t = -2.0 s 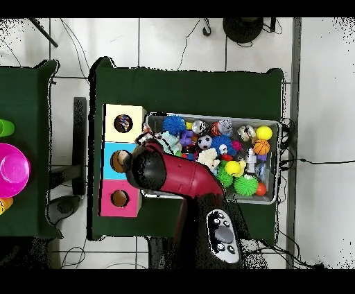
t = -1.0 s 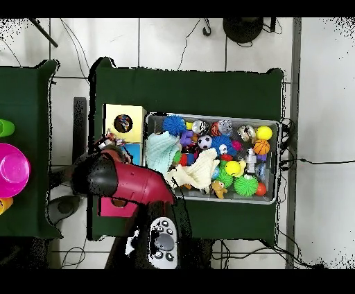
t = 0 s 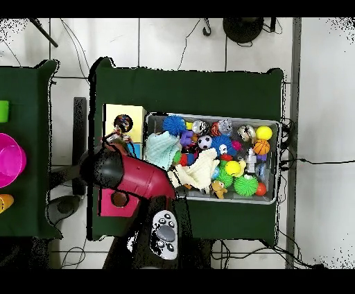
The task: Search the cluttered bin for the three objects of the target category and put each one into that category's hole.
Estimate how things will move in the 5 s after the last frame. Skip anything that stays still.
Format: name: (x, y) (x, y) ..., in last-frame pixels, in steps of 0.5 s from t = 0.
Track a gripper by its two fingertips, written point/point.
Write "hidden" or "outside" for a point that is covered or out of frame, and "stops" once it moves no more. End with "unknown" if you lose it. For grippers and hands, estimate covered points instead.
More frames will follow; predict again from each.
pink plastic bowl: (2, 160) (3, 158) (4, 156) (3, 148) (0, 149) hidden hidden hidden hidden hidden hidden
gripper: (124, 141)/(124, 141) (146, 137)/(146, 137) (155, 131)/(155, 131) (151, 130)/(151, 130) (153, 131)/(153, 131) (156, 127)/(156, 127) (155, 124)/(155, 124) (154, 123)/(154, 123) (145, 122)/(145, 122) (131, 121)/(131, 121) (121, 115)/(121, 115)

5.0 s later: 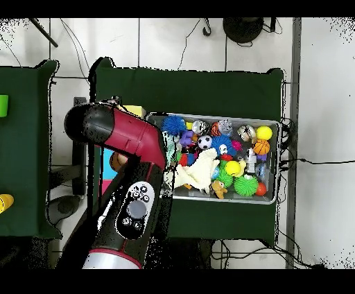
gripper: (121, 115)/(121, 115) (119, 104)/(119, 104) (127, 90)/(127, 90) (125, 81)/(125, 81) (119, 81)/(119, 81) (118, 75)/(118, 75) (143, 60)/(143, 60) (171, 46)/(171, 46) (184, 20)/(184, 20) outside outside

